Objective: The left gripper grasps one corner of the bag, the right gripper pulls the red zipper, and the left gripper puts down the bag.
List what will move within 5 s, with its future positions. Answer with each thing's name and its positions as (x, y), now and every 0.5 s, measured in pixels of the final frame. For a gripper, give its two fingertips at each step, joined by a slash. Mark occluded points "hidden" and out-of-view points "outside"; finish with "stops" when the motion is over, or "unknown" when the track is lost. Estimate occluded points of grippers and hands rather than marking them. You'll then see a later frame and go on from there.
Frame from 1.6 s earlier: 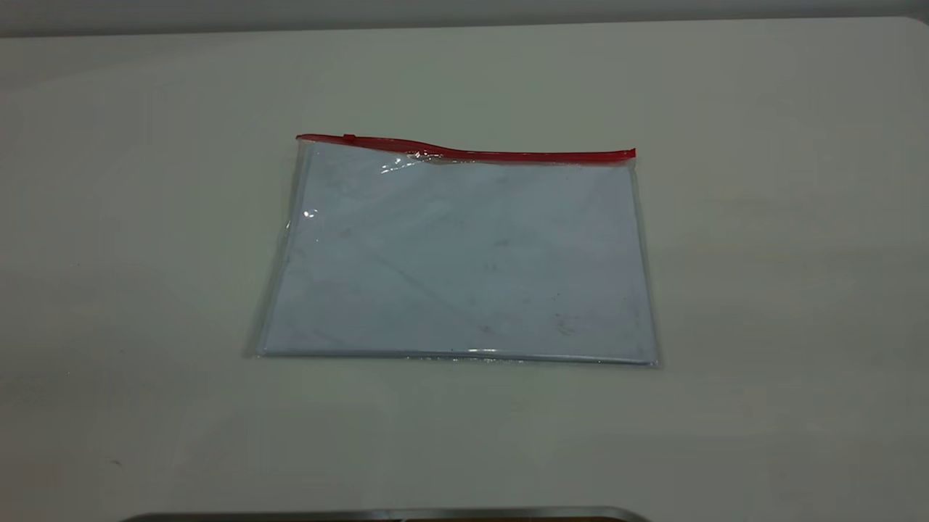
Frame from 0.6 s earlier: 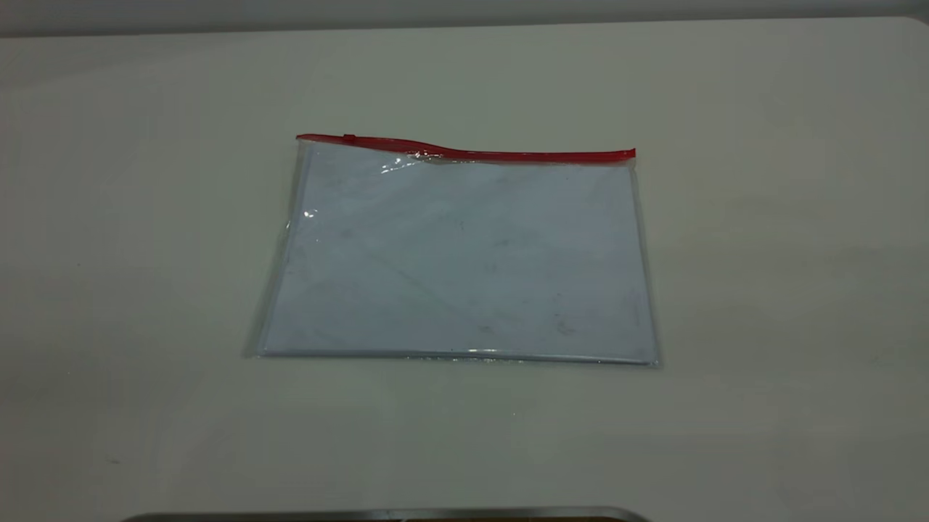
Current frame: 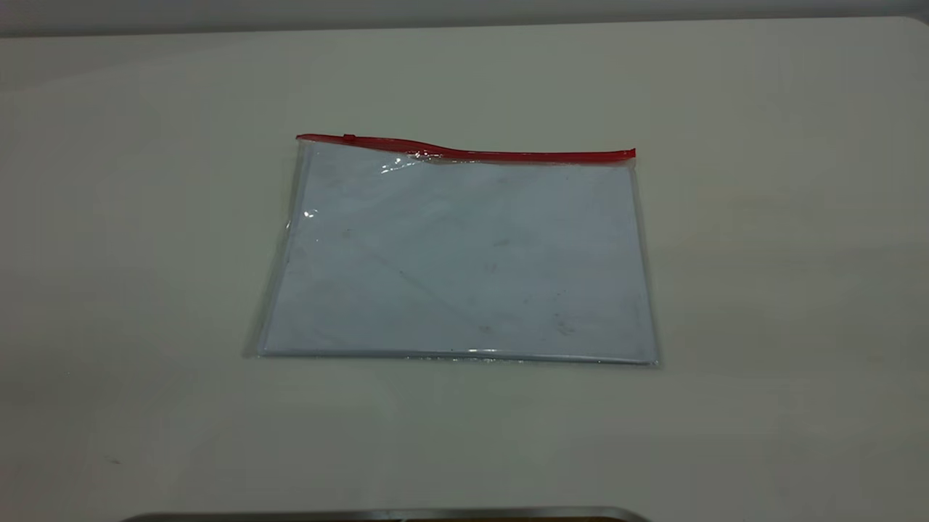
clear plastic bag with red zipper: (462, 254) (462, 254) (462, 254) (462, 254) (462, 254) (462, 254) (462, 253) (459, 250) (445, 243) (431, 253) (437, 278)
robot's left gripper: outside outside outside outside (176, 102)/(226, 90) (259, 160)/(300, 151) (297, 176)/(335, 168) (325, 183)/(348, 176) (344, 144)/(346, 146) (336, 125)/(335, 128) (374, 143)/(372, 147)
robot's right gripper: outside outside outside outside (798, 35)/(850, 33) (617, 89)/(659, 79) (573, 108)/(613, 94) (572, 108)/(612, 94) (566, 86)/(603, 68) (495, 95)/(527, 77) (414, 82)/(441, 64)

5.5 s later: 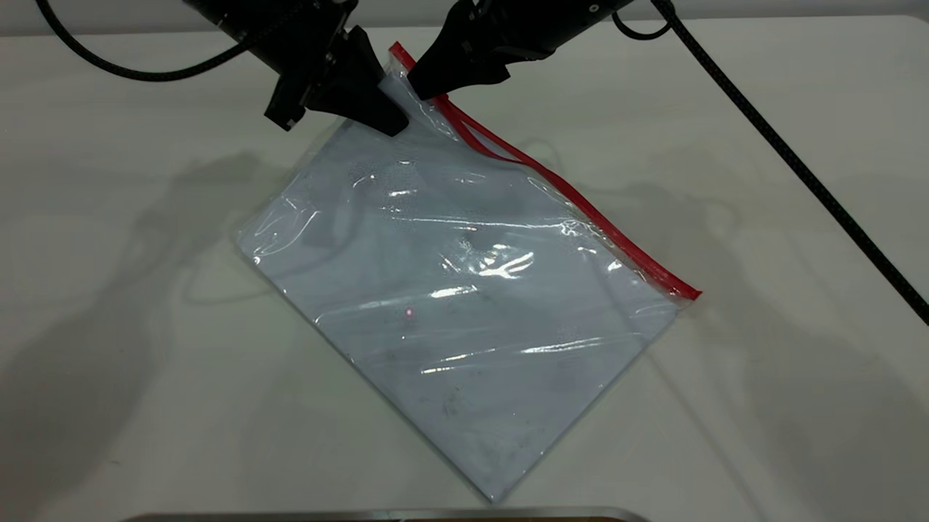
clear plastic bag with red zipper: (454, 271) (468, 265) (479, 267) (469, 264) (475, 257) (479, 254) (480, 253) (477, 251) (464, 242) (455, 237) (451, 234)
robot's left gripper: (405, 123)/(404, 126) (418, 114)/(416, 117) (425, 113)/(424, 117) (422, 112)/(421, 116) (431, 100)/(430, 104) (432, 99)/(431, 103) (433, 97)/(432, 101) (431, 89)/(430, 92) (422, 85)/(422, 88) (402, 79)/(402, 81) (400, 78)/(400, 81)
robot's right gripper: (414, 81)/(444, 66) (425, 89)/(437, 83) (443, 88)/(448, 85) (460, 80)/(468, 79) (461, 76)/(473, 74) (461, 72)/(469, 71) (464, 72)/(466, 72) (482, 99)/(484, 98) (484, 102)/(486, 101) (490, 110)/(492, 109) (520, 138)/(522, 137)

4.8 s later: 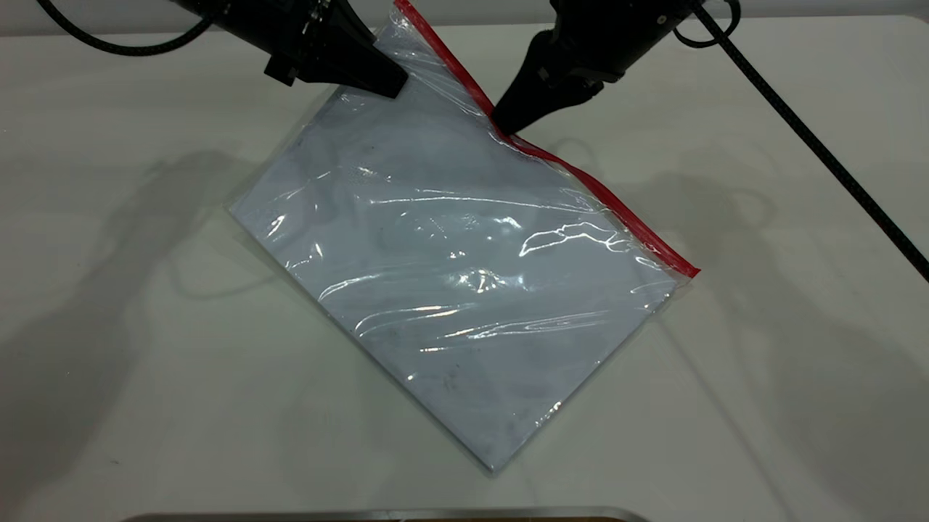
clear plastic bag with red zipper: (453, 235) (449, 232) (449, 229) (449, 227) (445, 224) (440, 221) (450, 247) (454, 260) stops
robot's left gripper: (401, 79)/(401, 81) (397, 77)/(396, 80) (391, 74)/(390, 77) (392, 72)/(392, 74) (392, 70)/(392, 73) (386, 70)/(386, 73) (381, 53)/(384, 76) outside outside outside outside
robot's right gripper: (508, 128)/(510, 127) (544, 157)/(546, 155) (600, 187)/(602, 185) (651, 219)/(652, 216) (699, 245)/(702, 242) (704, 256)/(714, 250) (653, 239)/(682, 225) (624, 26)/(654, 9) outside outside outside

